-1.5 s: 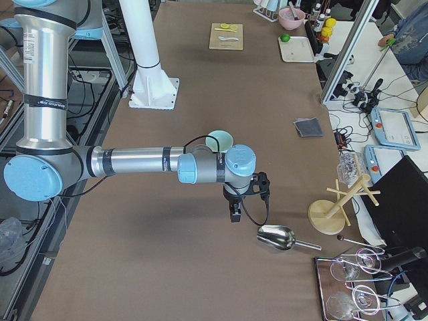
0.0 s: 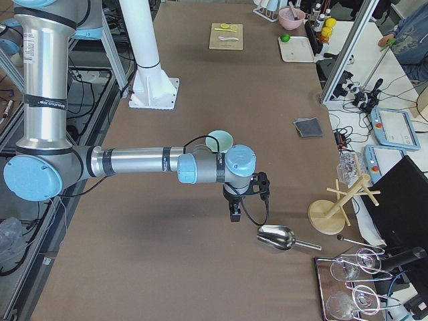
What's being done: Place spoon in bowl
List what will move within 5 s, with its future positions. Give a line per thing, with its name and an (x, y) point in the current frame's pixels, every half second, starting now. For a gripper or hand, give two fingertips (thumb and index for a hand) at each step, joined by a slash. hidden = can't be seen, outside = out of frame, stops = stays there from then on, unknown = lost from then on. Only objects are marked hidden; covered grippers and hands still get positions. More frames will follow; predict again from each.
light green bowl: (219, 142) (219, 142) (219, 142) (219, 142) (219, 142) (219, 142) (219, 142) (219, 142) (219, 141) (220, 137) (225, 118)
robot's left gripper: outside outside outside outside outside/(235, 2) (237, 8)/(234, 12) (236, 15)/(233, 20) (236, 16)/(233, 21) (235, 16)/(233, 21) (234, 21)/(232, 26) (234, 26)/(233, 31)
robot's right gripper: (231, 194)/(233, 217) (231, 194)/(233, 216) (232, 190)/(235, 213) (234, 175)/(238, 196) (233, 157)/(235, 176) (228, 147)/(230, 164) (224, 145)/(225, 158) (220, 145)/(222, 157) (220, 149)/(221, 156) (222, 146)/(222, 147) (225, 126)/(225, 126)

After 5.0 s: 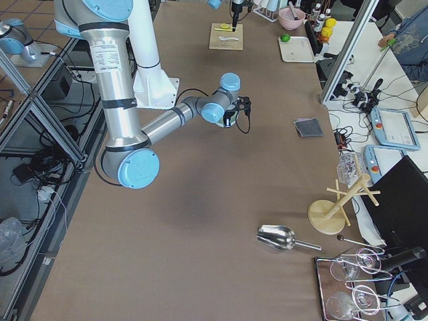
light green bowl: (225, 117) (220, 106) (215, 95) (211, 90) (210, 91) hidden hidden (210, 92) stops
white spoon: (228, 39) (228, 39) (228, 39) (228, 39) (228, 41) (229, 46) (229, 51) (218, 70) (213, 79) (212, 86) (216, 89)
robot's left gripper: (234, 27)/(233, 31) (234, 31)/(233, 35) (233, 33)/(232, 37) (233, 36)/(232, 40) (232, 39)/(232, 40) (237, 42)/(237, 43) (236, 52)/(236, 53) (223, 72)/(223, 73) (218, 81)/(218, 82) (217, 82)/(217, 85) (219, 74)/(218, 81)
robot's right gripper: (225, 125)/(225, 126) (219, 108)/(219, 108) (213, 98)/(213, 99) (210, 96)/(210, 96) (209, 94)/(208, 98) (215, 89)/(213, 102) (228, 102)/(226, 116) (234, 129)/(233, 145) (232, 144)/(232, 161) (231, 148)/(230, 165) (231, 149)/(230, 166)

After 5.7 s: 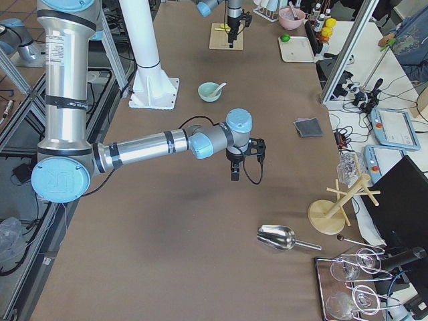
human hand: (387, 41)/(381, 46) (387, 41)/(381, 46) (387, 41)/(381, 46) (387, 41)/(381, 46) (388, 41)/(382, 46) (388, 41)/(382, 46) (388, 40)/(381, 46) (387, 39)/(380, 46) (388, 37)/(381, 44) (392, 25)/(385, 31) (396, 14)/(389, 19)
robot's left gripper: (235, 40)/(231, 47) (241, 12)/(235, 17) outside/(234, 3) outside stops
robot's right gripper: (234, 160)/(234, 178) (237, 163)/(236, 182) (238, 163)/(236, 182) (238, 164)/(237, 184) (240, 170)/(238, 189) (241, 178)/(240, 199) (242, 177)/(241, 198) (242, 179)/(240, 200) (241, 182)/(238, 203) stops

